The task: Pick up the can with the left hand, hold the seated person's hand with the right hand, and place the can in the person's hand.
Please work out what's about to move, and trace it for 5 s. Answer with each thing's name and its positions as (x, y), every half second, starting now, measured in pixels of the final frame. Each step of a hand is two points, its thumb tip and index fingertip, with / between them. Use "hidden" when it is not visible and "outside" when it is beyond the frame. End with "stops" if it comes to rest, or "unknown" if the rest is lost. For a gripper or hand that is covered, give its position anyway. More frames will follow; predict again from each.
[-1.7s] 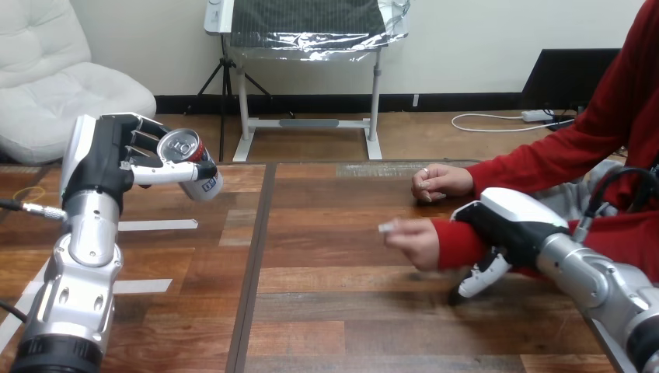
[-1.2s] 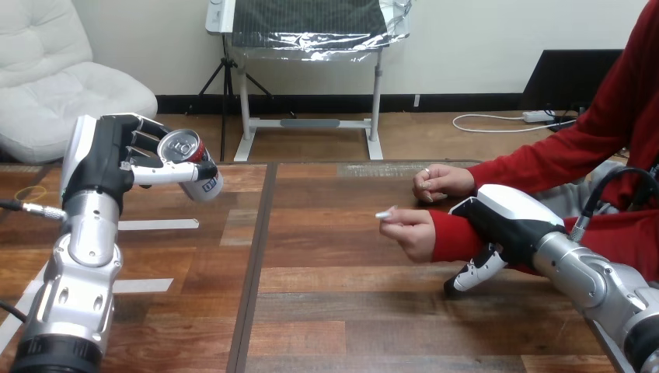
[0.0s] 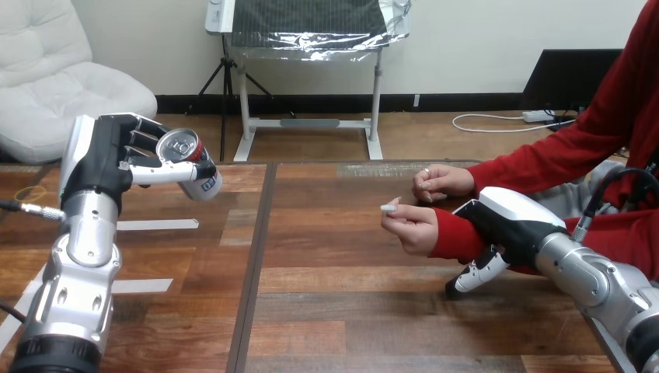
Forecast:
red and white drink can: (189, 165) (188, 166) (187, 166) (187, 166) (187, 166) (187, 166) (187, 166) (193, 167) (200, 168) (218, 170) (243, 175)
left robot hand: (214, 170)/(184, 139) (213, 171)/(182, 140) (212, 172)/(181, 140) (212, 172)/(181, 140) (212, 172)/(181, 140) (212, 172)/(181, 140) (213, 172)/(182, 140) (217, 173)/(186, 141) (224, 173)/(193, 142) (241, 175)/(212, 144) (265, 181)/(235, 150)
right robot hand: (448, 292)/(453, 226) (451, 294)/(456, 227) (454, 291)/(459, 228) (455, 282)/(461, 230) (456, 273)/(462, 232) (457, 271)/(463, 231) (458, 267)/(464, 227) (458, 260)/(466, 221) (457, 254)/(467, 216) (453, 252)/(466, 214) (449, 252)/(462, 214)
human hand on the left: (382, 208)/(382, 221) (384, 206)/(383, 219) (386, 205)/(385, 219) (388, 208)/(386, 222) (389, 210)/(388, 225) (390, 208)/(389, 223) (389, 202)/(388, 217) (391, 192)/(388, 208) (392, 184)/(388, 201) (387, 186)/(382, 203) (384, 186)/(360, 208)

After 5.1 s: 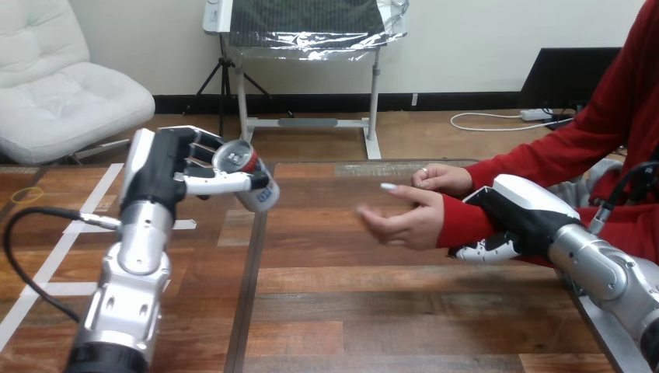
red and white drink can: (246, 176) (265, 175) (278, 171) (285, 171) (295, 179) (305, 183) (314, 185) (321, 183) (327, 183) (329, 185) (332, 185)
left robot hand: (268, 181)/(238, 150) (287, 181)/(257, 149) (300, 177)/(270, 145) (307, 177)/(277, 144) (316, 184)/(288, 153) (326, 189)/(299, 158) (336, 191)/(309, 160) (343, 190)/(314, 159) (349, 190)/(320, 158) (353, 192)/(324, 160) (356, 192)/(327, 159)
right robot hand: (449, 252)/(461, 214) (436, 250)/(448, 211) (423, 247)/(435, 206) (411, 243)/(424, 200) (400, 241)/(412, 197) (396, 244)/(409, 199) (393, 246)/(407, 201) (390, 246)/(406, 202) (388, 247)/(406, 203) stops
human hand on the left: (383, 186)/(357, 209) (371, 183)/(343, 220) (359, 179)/(328, 223) (349, 169)/(316, 212) (338, 161)/(304, 205) (336, 163)/(299, 211) (337, 167)/(299, 216) (342, 172)/(305, 213) (346, 176)/(311, 211) (350, 176)/(314, 213) (353, 175)/(317, 213)

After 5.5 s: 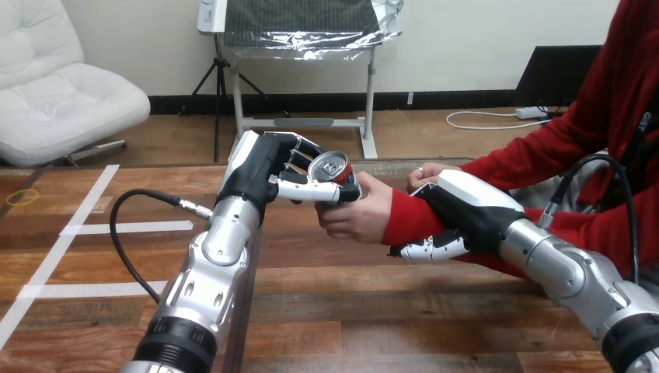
red and white drink can: (335, 185) (334, 185) (333, 185) (331, 185) (333, 190) (335, 203) (341, 216) (350, 226) (360, 234) stops
left robot hand: (359, 193)/(332, 159) (358, 193)/(331, 159) (359, 192)/(332, 157) (363, 182)/(332, 145) (350, 155)/(306, 126) (318, 129)/(286, 116) (301, 124)/(276, 114) (270, 127)/(258, 114) (234, 136)/(241, 120) (214, 153)/(234, 129) (202, 162)/(229, 134)
right robot hand: (391, 251)/(411, 207) (391, 251)/(411, 207) (388, 248)/(410, 204) (378, 240)/(404, 200) (373, 237)/(398, 197) (369, 235)/(383, 200) (364, 233)/(364, 195) (370, 223)/(363, 184) (383, 204)/(367, 165) (395, 196)/(365, 147) (403, 196)/(359, 140)
human hand on the left: (356, 174)/(320, 214) (355, 172)/(319, 213) (354, 172)/(318, 213) (351, 172)/(314, 210) (350, 174)/(311, 206) (353, 192)/(313, 218) (359, 207)/(319, 234) (368, 218)/(328, 243) (378, 228)/(337, 249) (381, 231)/(339, 251) (383, 232)/(341, 250)

